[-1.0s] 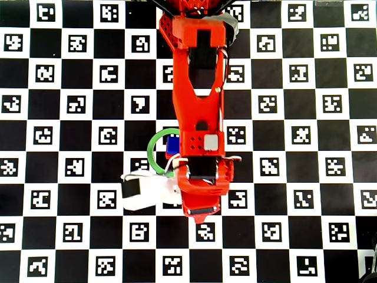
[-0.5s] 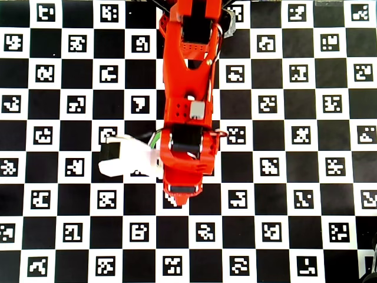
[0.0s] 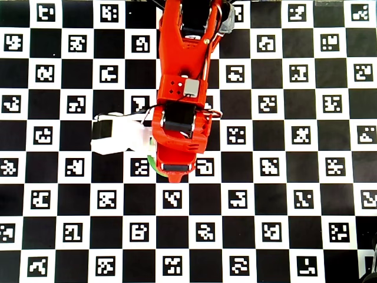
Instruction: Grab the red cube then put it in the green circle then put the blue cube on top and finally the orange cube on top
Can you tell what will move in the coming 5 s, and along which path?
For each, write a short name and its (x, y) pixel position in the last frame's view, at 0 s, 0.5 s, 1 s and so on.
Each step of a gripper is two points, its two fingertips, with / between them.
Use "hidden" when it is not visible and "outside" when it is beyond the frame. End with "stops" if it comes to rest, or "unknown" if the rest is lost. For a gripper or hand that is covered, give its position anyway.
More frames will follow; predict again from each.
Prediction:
red robot gripper: (174, 179)/(176, 160) (177, 162)/(178, 143) (177, 160)/(178, 141) (177, 159)/(178, 139) (177, 157)/(178, 137) (177, 175)/(178, 136) (176, 175)/(178, 131) (175, 167)/(177, 125) (172, 146)/(171, 118) (168, 126)/(165, 111) (166, 109)/(161, 106)

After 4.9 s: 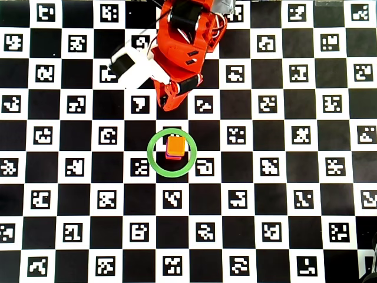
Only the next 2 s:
red robot gripper: (165, 110)/(160, 106) (168, 109)/(163, 106) (171, 108)/(166, 105) (181, 109)/(176, 106) (192, 104)/(187, 103)

